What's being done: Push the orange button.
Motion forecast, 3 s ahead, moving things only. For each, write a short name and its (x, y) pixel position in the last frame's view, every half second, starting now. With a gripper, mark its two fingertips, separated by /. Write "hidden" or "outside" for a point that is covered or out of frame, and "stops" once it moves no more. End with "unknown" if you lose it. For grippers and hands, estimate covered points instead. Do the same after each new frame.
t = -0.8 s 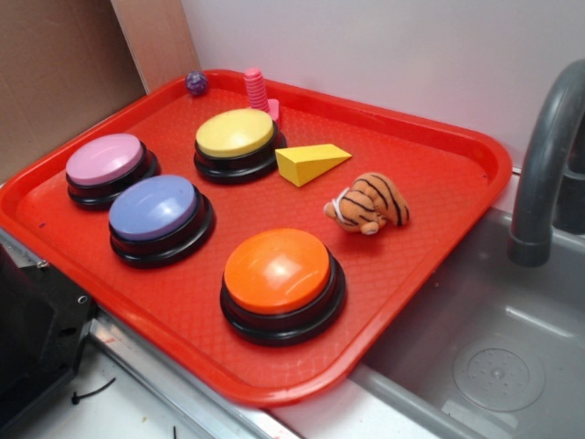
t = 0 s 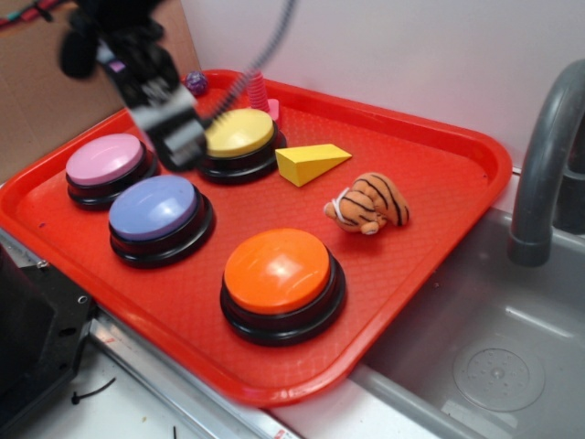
robot's right gripper: (137, 91)/(170, 138) (258, 222)/(276, 295) (276, 228)/(291, 292) (279, 242)/(294, 304) (263, 205)/(278, 267) (249, 177)/(268, 237) (239, 155)/(258, 213)

